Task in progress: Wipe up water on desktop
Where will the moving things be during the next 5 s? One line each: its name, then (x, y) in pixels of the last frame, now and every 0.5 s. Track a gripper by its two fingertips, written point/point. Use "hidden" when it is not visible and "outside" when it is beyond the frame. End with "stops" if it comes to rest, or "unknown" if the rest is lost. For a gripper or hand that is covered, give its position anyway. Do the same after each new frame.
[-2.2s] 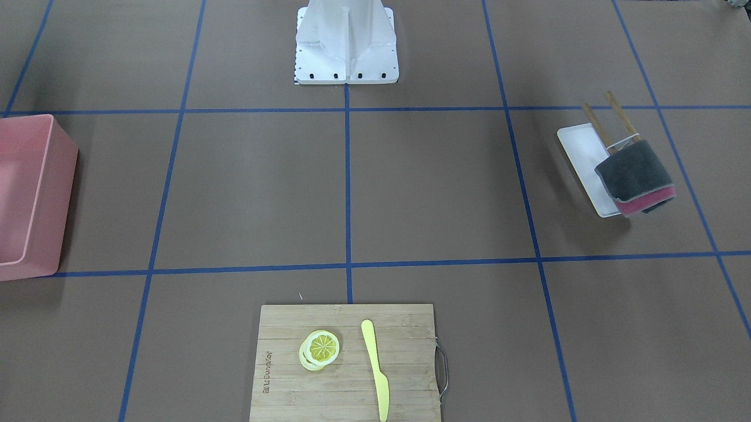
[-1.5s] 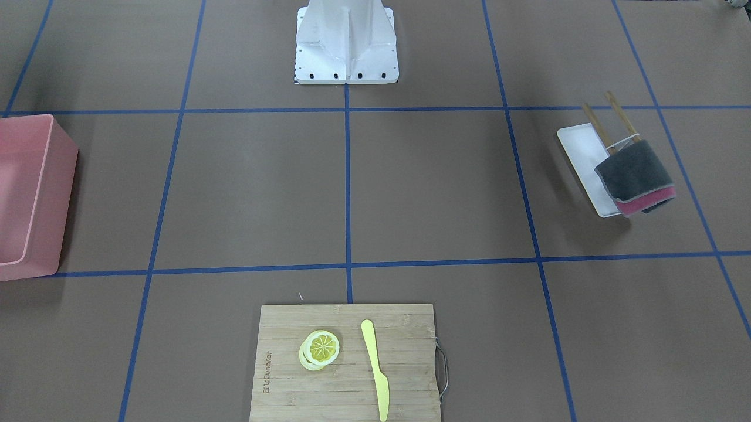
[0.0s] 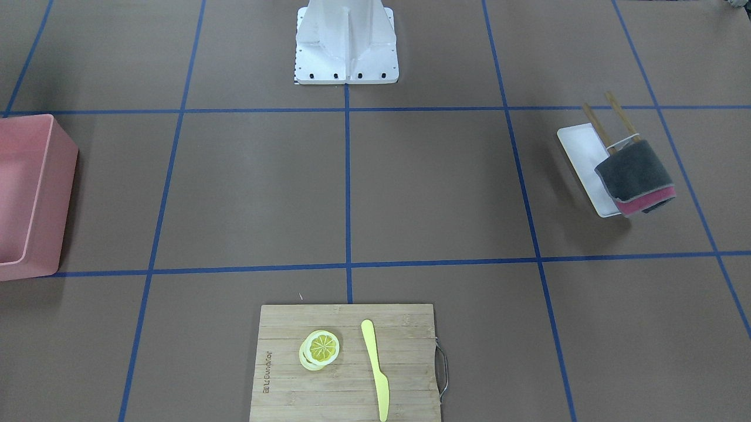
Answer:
grey and pink cloth: (635, 178) (635, 178) (635, 178) (635, 178) (635, 179) (635, 179) (637, 180) (639, 181) (637, 188) (620, 199) (603, 210)
robot's left gripper: outside outside outside/(720, 169) (695, 172)/(657, 162) (669, 170)/(638, 159) (654, 170)/(645, 166) (650, 169)/(649, 168) (650, 169)/(648, 169) (667, 174)/(666, 174) (672, 190)/(672, 190) (646, 201)/(646, 201)

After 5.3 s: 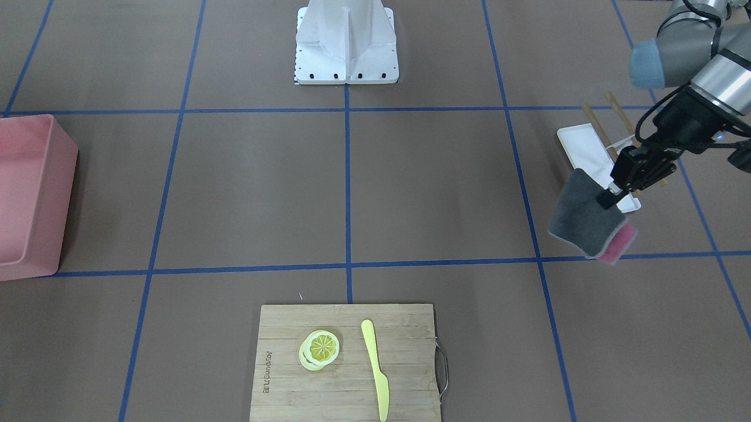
grey and pink cloth: (591, 218) (482, 212) (410, 186) (355, 162) (348, 155) (343, 150) (339, 144) (336, 140) stops
robot's left gripper: (601, 201)/(600, 201) (493, 197)/(492, 197) (410, 175)/(409, 175) (359, 145)/(358, 145) (353, 141)/(352, 141) (352, 139)/(351, 139) (352, 134)/(351, 134) (342, 122)/(341, 122) stops
robot's right gripper: outside (104, 193)/(46, 220) (225, 181)/(174, 208) (295, 160)/(250, 185) (321, 140)/(281, 162) (329, 132)/(293, 152) (326, 137)/(293, 154) (324, 140)/(292, 156) (322, 143)/(296, 156) (314, 149)/(307, 153) (310, 150)/(309, 151)

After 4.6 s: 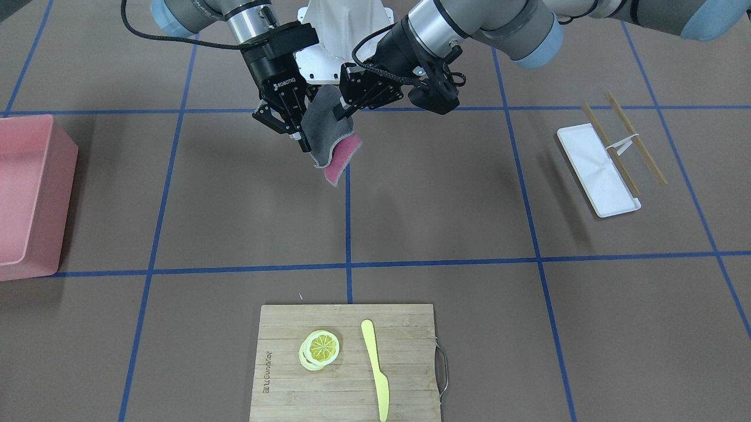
grey and pink cloth: (330, 134) (331, 138) (320, 149) (299, 166) (258, 186) (205, 208) (193, 207) (202, 195) (227, 189) (253, 183) (279, 176)
robot's left gripper: (338, 116)/(337, 115) (341, 118)/(339, 118) (386, 144)/(364, 137) (487, 191)/(445, 176) (636, 211)/(583, 198) outside/(742, 195) outside outside stops
robot's right gripper: (313, 149)/(307, 152) (310, 150)/(309, 151) (305, 153)/(303, 154) (286, 165)/(285, 166) (231, 192)/(230, 192) (164, 213)/(162, 213) (136, 200)/(135, 201) (169, 183)/(167, 183) (274, 171)/(273, 171) (319, 162)/(318, 162) (258, 149)/(257, 149)

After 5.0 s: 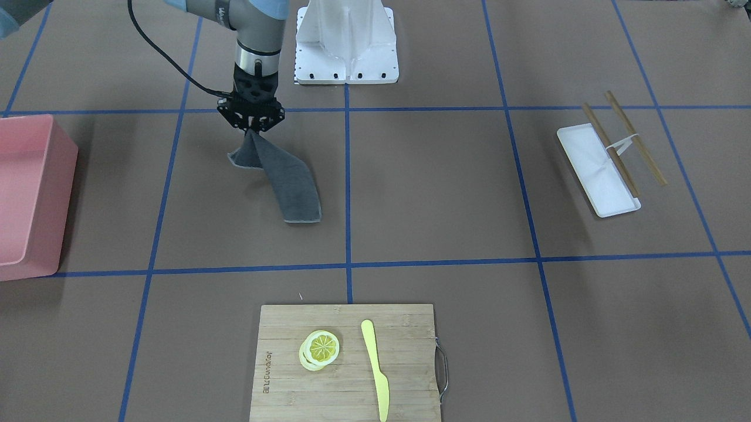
grey and pink cloth: (282, 176) (249, 154) (217, 132) (249, 142) (284, 145) (308, 139) (333, 133) (277, 143) (258, 148) stops
robot's right gripper: (250, 144)/(249, 143) (178, 101)/(177, 101) (164, 90)/(163, 90) (245, 113)/(244, 113) (310, 124)/(309, 125) (342, 101)/(341, 101) (321, 107)/(320, 107) (250, 127)/(249, 127) (156, 114)/(155, 114) (188, 119)/(187, 119) (276, 116)/(275, 116)

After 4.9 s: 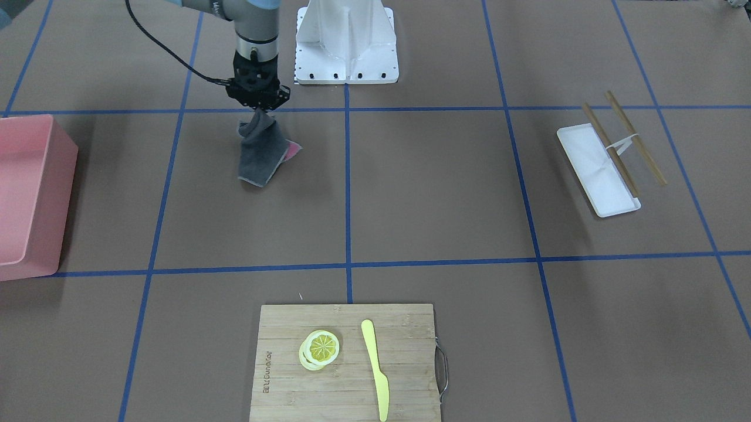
grey and pink cloth: (265, 150) (255, 152) (244, 155) (233, 157) (115, 158) (16, 158) hidden hidden hidden hidden (11, 183)
robot's right gripper: (261, 118)/(260, 118) (321, 110)/(320, 110) (322, 103)/(320, 103) (233, 118)/(231, 118) (72, 130)/(70, 130) outside outside outside outside outside outside

